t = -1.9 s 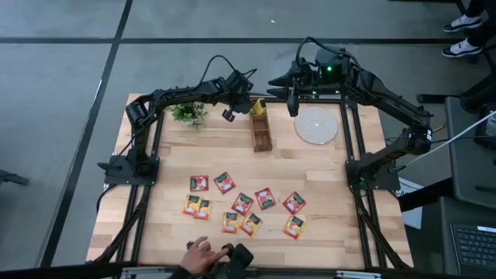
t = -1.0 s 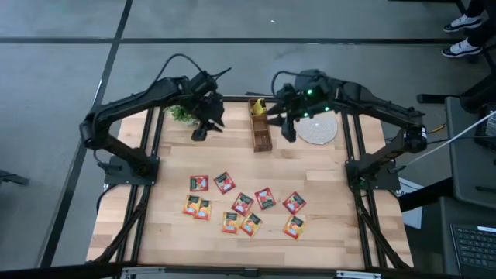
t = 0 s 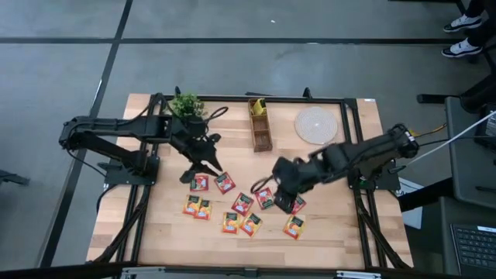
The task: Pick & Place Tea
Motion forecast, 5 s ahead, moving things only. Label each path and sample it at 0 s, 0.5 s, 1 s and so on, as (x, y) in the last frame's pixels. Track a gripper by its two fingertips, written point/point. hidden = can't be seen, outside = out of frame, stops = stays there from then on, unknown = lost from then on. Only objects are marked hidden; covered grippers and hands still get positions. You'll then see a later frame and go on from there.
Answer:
robot's left gripper: (222, 172)/(219, 176) (239, 176)/(237, 181) (242, 184)/(240, 189) (243, 183)/(241, 187) (248, 174)/(246, 179) (256, 176)/(255, 180) (257, 171)/(257, 176) (257, 170)/(257, 175) (257, 170)/(257, 175) (257, 167)/(257, 171) (257, 165)/(258, 169)
robot's right gripper: (275, 196)/(279, 189) (293, 206)/(294, 204) (301, 217)/(301, 217) (301, 212)/(301, 211) (304, 203)/(304, 203) (305, 205)/(305, 205) (306, 202)/(306, 202) (305, 203)/(305, 203) (301, 201)/(302, 201) (304, 185)/(304, 185) (303, 183)/(303, 183)

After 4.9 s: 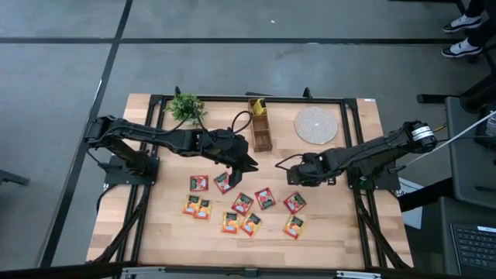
robot's left gripper: (257, 165)/(258, 169) (257, 168)/(257, 172) (257, 179)/(256, 184) (256, 180)/(256, 184) (257, 179)/(256, 184) (257, 179)/(256, 184) (257, 179)/(256, 184) (254, 182)/(251, 190) (263, 190)/(256, 203) (271, 190)/(265, 202) (278, 196)/(272, 208)
robot's right gripper: (303, 183)/(303, 183) (297, 187)/(297, 187) (298, 189)/(298, 189) (305, 203)/(306, 203) stops

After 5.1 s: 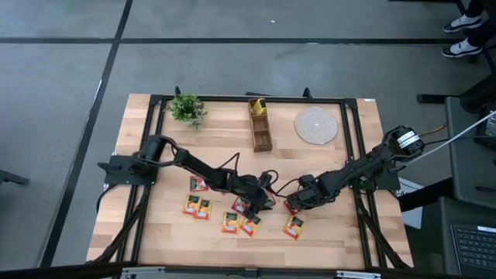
robot's left gripper: (278, 196)/(273, 208) (285, 197)/(280, 209) (290, 197)/(284, 209) (289, 202)/(285, 209) (286, 204)/(286, 204) (285, 203)/(284, 204) (287, 202)/(283, 207) (286, 201)/(282, 205) (282, 200)/(278, 207) (278, 206)/(275, 213) (279, 197)/(279, 203)

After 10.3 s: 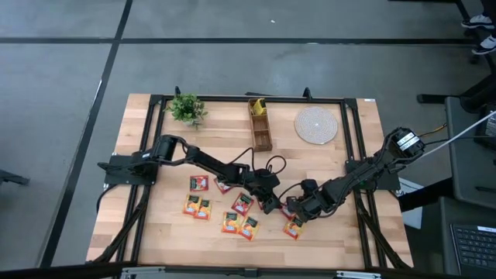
robot's left gripper: (278, 203)/(280, 207) (281, 202)/(282, 207) (279, 207)/(281, 213) (276, 213)/(278, 219) (269, 203)/(271, 210) (268, 204)/(270, 211) (267, 203)/(271, 210) (266, 201)/(270, 204) (268, 191)/(274, 194) (267, 194)/(273, 199) (270, 197)/(276, 202)

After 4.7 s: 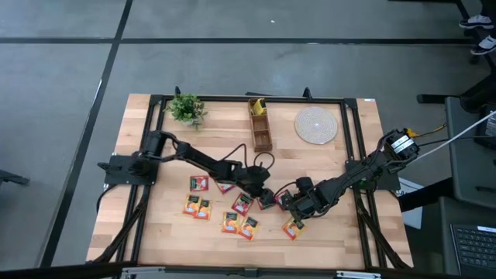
red tea packet: (287, 201) (287, 201) (287, 201) (287, 201) (288, 201) (288, 200) (288, 191) (282, 157) (277, 140) (272, 149) (267, 159)
robot's left gripper: (270, 198)/(276, 203) (271, 196)/(277, 200) (274, 196)/(280, 201) (273, 199)/(279, 204) (277, 199)/(279, 201) (278, 200)/(278, 200) (280, 192)/(280, 192) (275, 161)/(275, 161) (267, 143)/(267, 143) (265, 152)/(265, 152) (257, 158)/(257, 158)
robot's right gripper: (295, 201)/(295, 201) (295, 200)/(295, 200) (295, 200)/(295, 200) (294, 200)/(294, 200) (294, 200)/(294, 200) (292, 198)/(293, 197) (287, 194)/(289, 193) (284, 183)/(289, 181) (276, 178)/(281, 175) (272, 172)/(278, 169) (271, 171)/(276, 168)

